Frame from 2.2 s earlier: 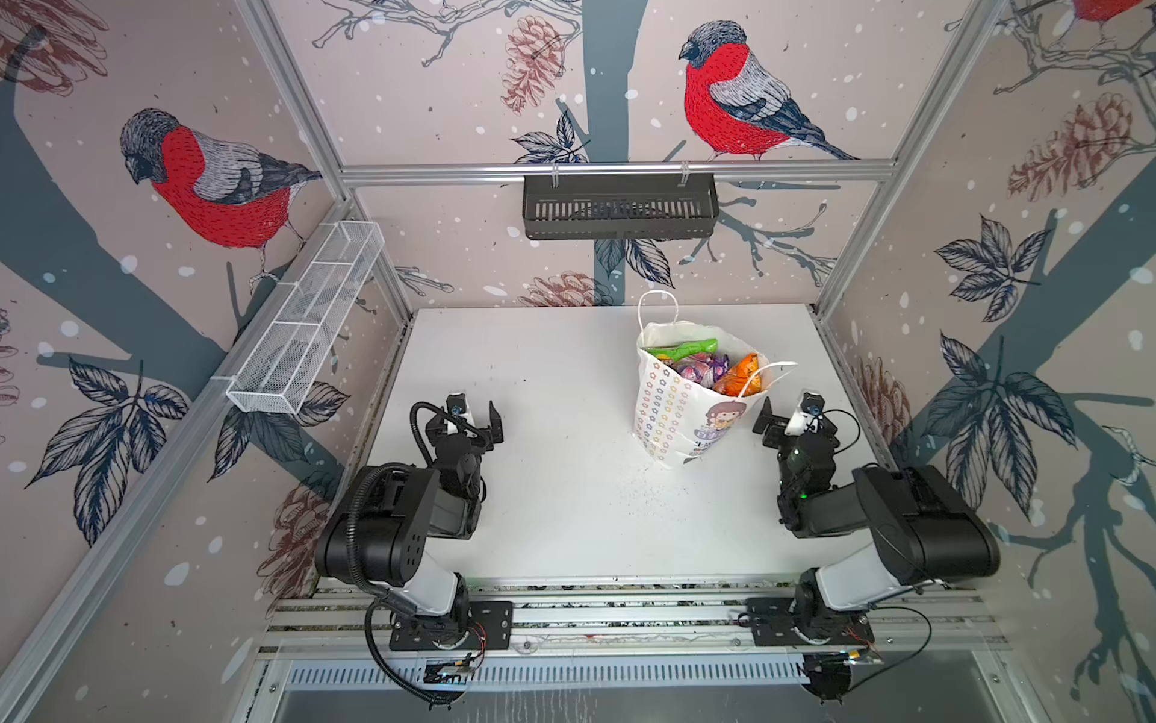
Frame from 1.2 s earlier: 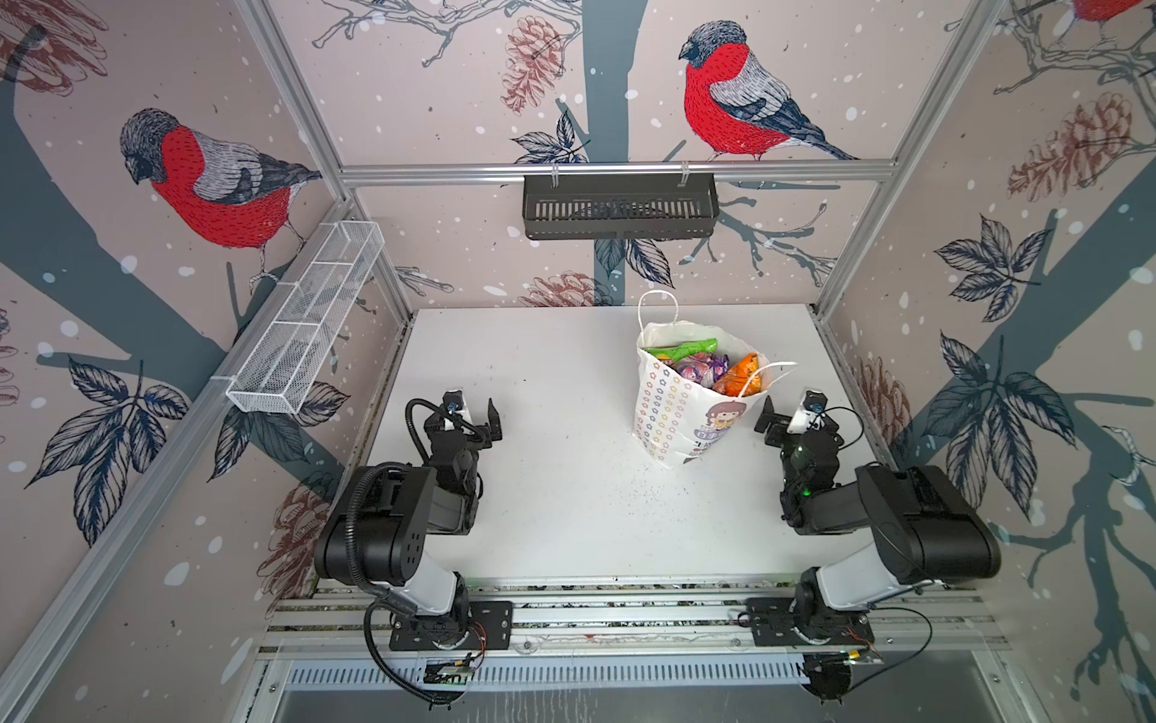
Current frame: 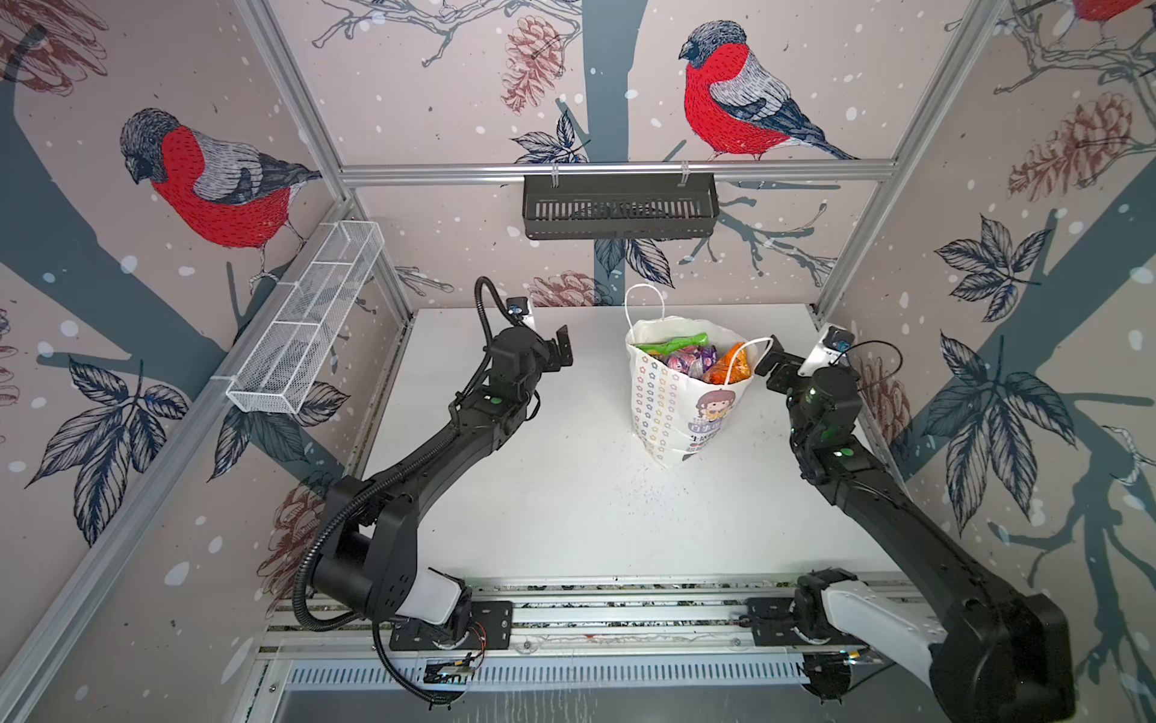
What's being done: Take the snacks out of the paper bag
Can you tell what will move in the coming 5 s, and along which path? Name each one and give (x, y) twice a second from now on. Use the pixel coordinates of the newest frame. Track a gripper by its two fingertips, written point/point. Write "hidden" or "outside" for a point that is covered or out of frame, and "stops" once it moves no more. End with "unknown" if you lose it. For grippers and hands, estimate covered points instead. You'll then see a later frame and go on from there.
white patterned paper bag: (685, 387) (691, 388) (692, 389) (693, 389) (693, 388) (689, 386) (658, 375) (621, 359) stops
purple snack packet: (692, 363) (696, 368) (697, 369) (698, 370) (698, 369) (694, 367) (667, 364) (636, 355) stops
orange snack packet: (730, 371) (736, 375) (737, 377) (738, 378) (738, 377) (732, 376) (702, 377) (663, 374) (651, 376) stops
green chip bag: (674, 351) (678, 354) (681, 354) (682, 355) (682, 355) (679, 352) (655, 345) (627, 333) stops
robot's left gripper: (520, 331)/(565, 328) (565, 328)/(609, 332) (592, 325)/(635, 333) (623, 323)/(648, 328) (642, 329)/(653, 333) (646, 331)/(647, 332) (631, 319)/(633, 319) (599, 291)/(601, 291) (604, 300)/(606, 300) stops
robot's right gripper: (771, 338)/(821, 353) (777, 315)/(826, 333) (759, 298)/(805, 308) (769, 306)/(813, 317) (773, 313)/(818, 326) (778, 314)/(823, 327) (770, 317)/(813, 329) (701, 337)/(738, 340) (654, 361)/(687, 363) (633, 372)/(664, 374) (632, 372)/(657, 374)

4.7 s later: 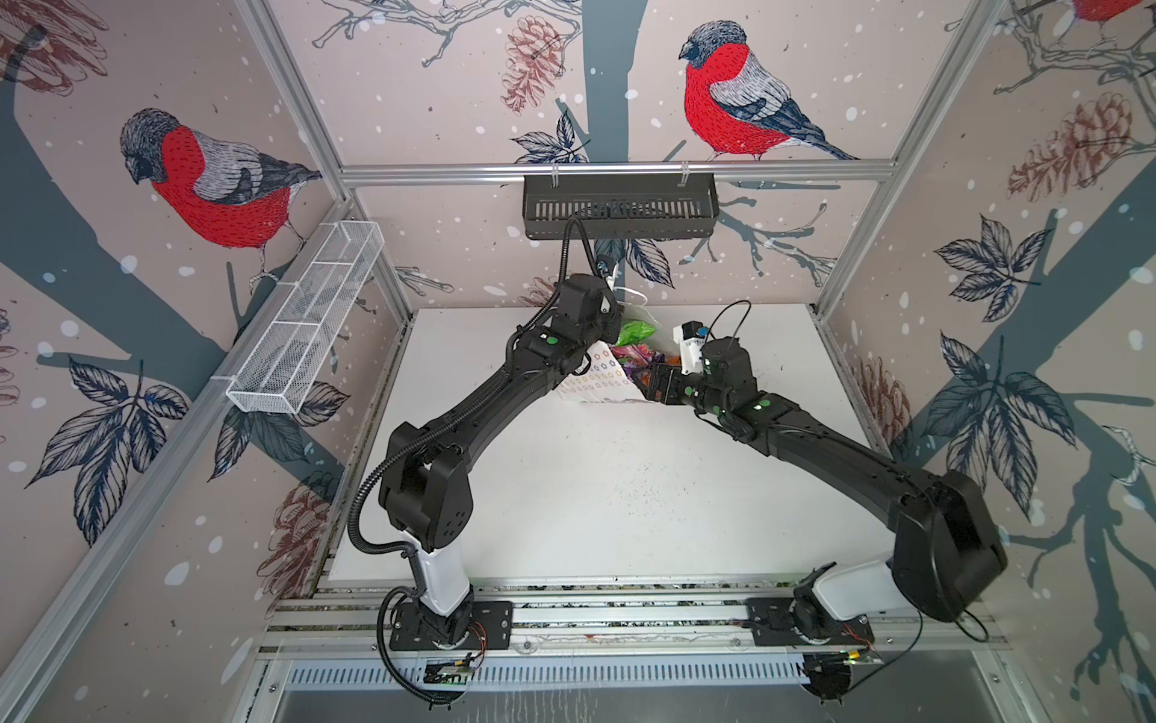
white patterned paper bag: (614, 358) (612, 360) (612, 360) (612, 360) (613, 358) (615, 358) (616, 361) (618, 366) (622, 377) stops
purple snack packet: (636, 361) (636, 363) (636, 365) (636, 365) (642, 357) (675, 343) (720, 344) (746, 366) (747, 384) (743, 388) (739, 392)
orange snack packet: (648, 381) (648, 383) (648, 387) (648, 387) (647, 384) (650, 381) (653, 382) (649, 389) (646, 404) stops
green chip bag: (629, 336) (629, 338) (630, 340) (630, 340) (628, 337) (626, 341) (624, 345) (619, 353) (620, 368) (623, 373) (625, 378)
yellow snack packet: hidden hidden hidden hidden hidden (629, 369) (627, 371) (622, 378) (620, 393) stops
robot's left gripper: (609, 304)/(611, 304) (611, 306)/(612, 307) (613, 308)/(615, 309) (612, 308)/(613, 308) (606, 309)/(608, 309) (601, 309)/(603, 310) (599, 311)/(600, 311) (590, 318)/(592, 318) (597, 345)/(599, 345) stops
robot's right gripper: (632, 373)/(661, 375) (631, 370)/(655, 373) (629, 369)/(646, 372) (635, 369)/(637, 370) (641, 359)/(642, 359) (675, 343)/(676, 343) (736, 336)/(737, 337) (760, 360)/(762, 360) (748, 389)/(749, 390) (726, 382)/(749, 395) (705, 362)/(739, 375)

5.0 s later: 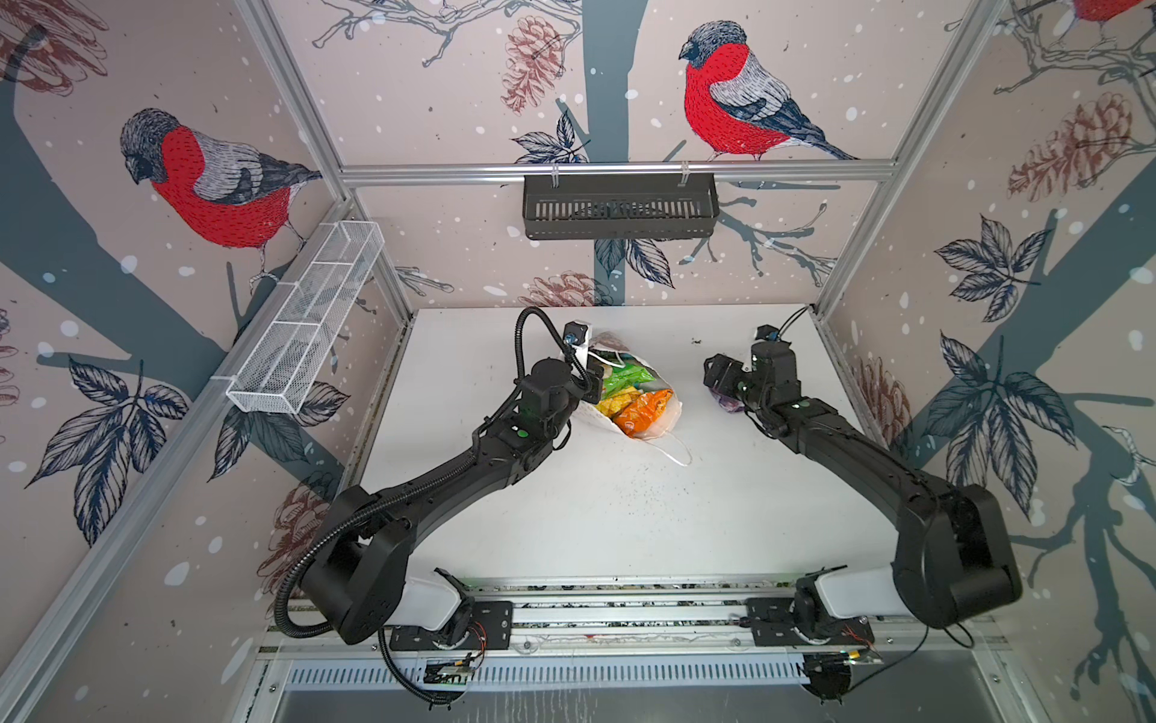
orange snack packet: (643, 410) (643, 408) (645, 406) (648, 404) (650, 401) (650, 403) (650, 405) (655, 402) (667, 391) (684, 382) (709, 373)
robot's left gripper: (593, 349)/(595, 350) (600, 342)/(602, 343) (606, 332)/(608, 333) (612, 330)/(614, 331) (613, 336)/(615, 336) stops
robot's right gripper: (705, 362)/(739, 375) (697, 373)/(731, 383) (678, 392)/(711, 396) (661, 411)/(693, 412) (643, 421)/(673, 420) (638, 420)/(661, 420) (644, 420)/(655, 419) (651, 414)/(652, 414) (668, 401)/(669, 401) (685, 390)/(686, 390) (710, 383)/(712, 383)

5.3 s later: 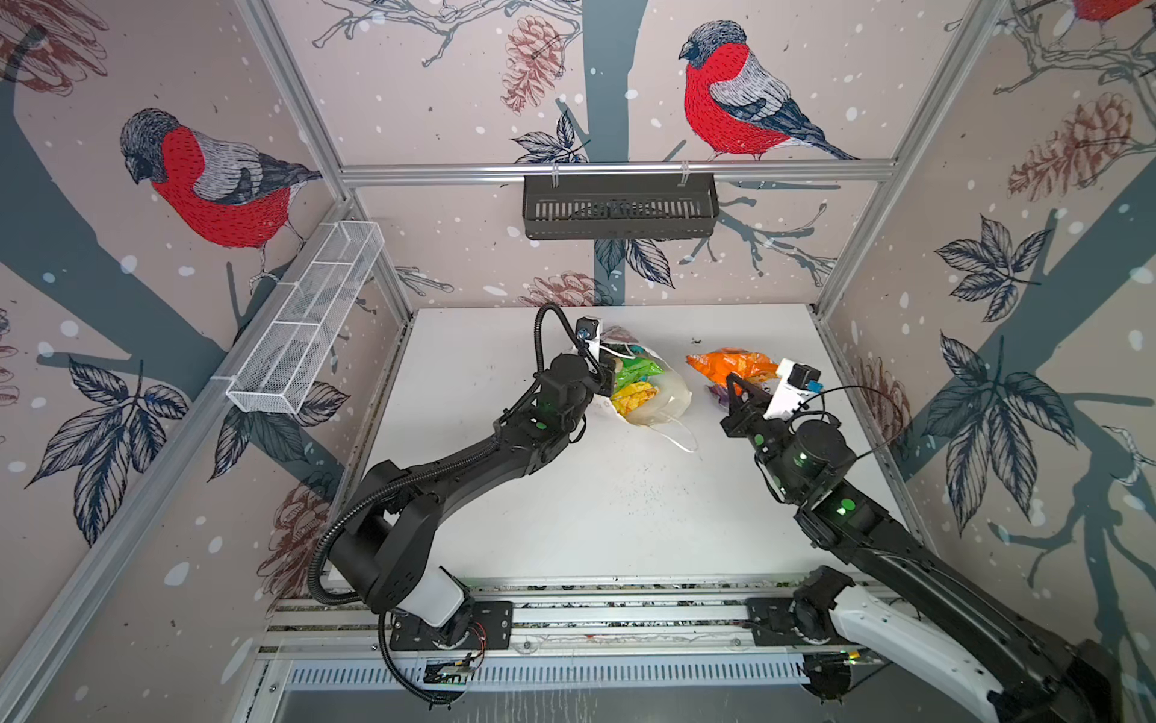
orange snack packet: (732, 367) (726, 374) (718, 378) (709, 380) stops
yellow snack packet: (634, 398) (628, 404) (626, 406) (625, 408) (623, 410) (623, 410) stops
robot's left gripper: (602, 344)/(604, 344) (595, 350)/(596, 351) (590, 352)/(592, 352) (587, 355)/(589, 356) (593, 355)/(595, 355) (604, 354)/(605, 354) (606, 360)/(608, 361) stops
robot's right gripper: (729, 375)/(730, 376) (729, 377)/(731, 378) (698, 384)/(699, 384) (679, 387)/(703, 394) (678, 380)/(710, 388) (663, 401)/(690, 401) (639, 397)/(664, 396) (625, 401)/(649, 403) (620, 392)/(639, 398) (624, 392)/(632, 395) (628, 392)/(629, 393)

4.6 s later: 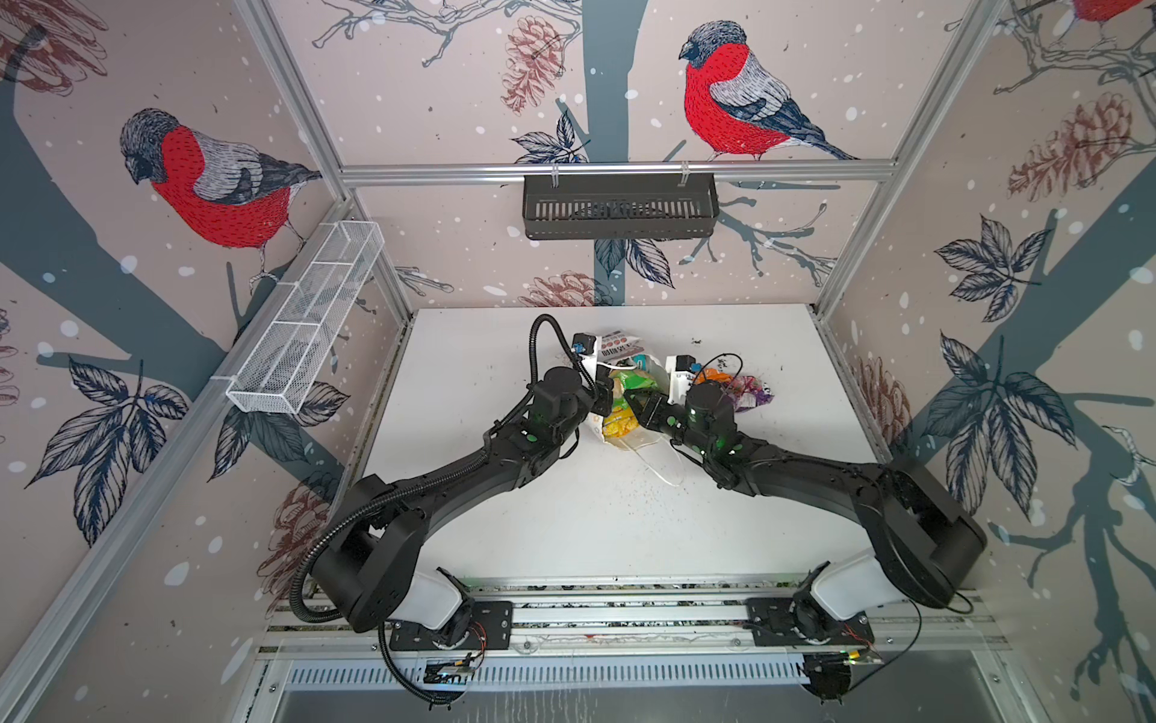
green chip bag: (632, 385) (634, 384) (637, 383) (643, 381) (652, 378) (668, 375) (697, 375) (735, 383) (754, 390) (778, 390) (774, 397)
robot's right gripper: (625, 393)/(631, 394) (628, 392)/(629, 392) (629, 384)/(630, 384) (644, 381)/(645, 381) (661, 367)/(662, 367) (687, 358)/(688, 358) (722, 356)/(724, 356) (758, 360)/(759, 360) (778, 371)/(780, 371) (804, 387)/(805, 388) (800, 409)/(801, 410)

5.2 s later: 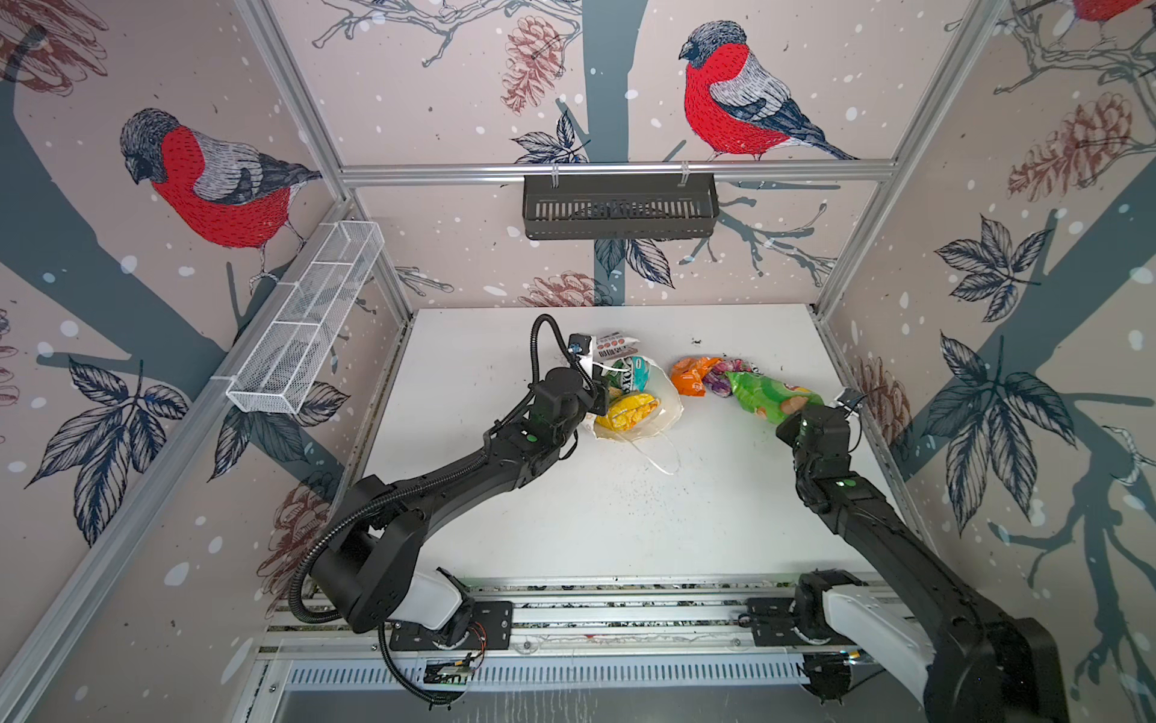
robot's right gripper: (806, 414)/(808, 415) (786, 416)/(806, 429) (753, 391)/(791, 406) (672, 397)/(702, 395) (630, 415)/(657, 404) (617, 423)/(648, 411) (612, 426)/(648, 416) (611, 422)/(651, 415) (604, 420)/(643, 415) (603, 414)/(637, 409) (610, 408)/(627, 405)

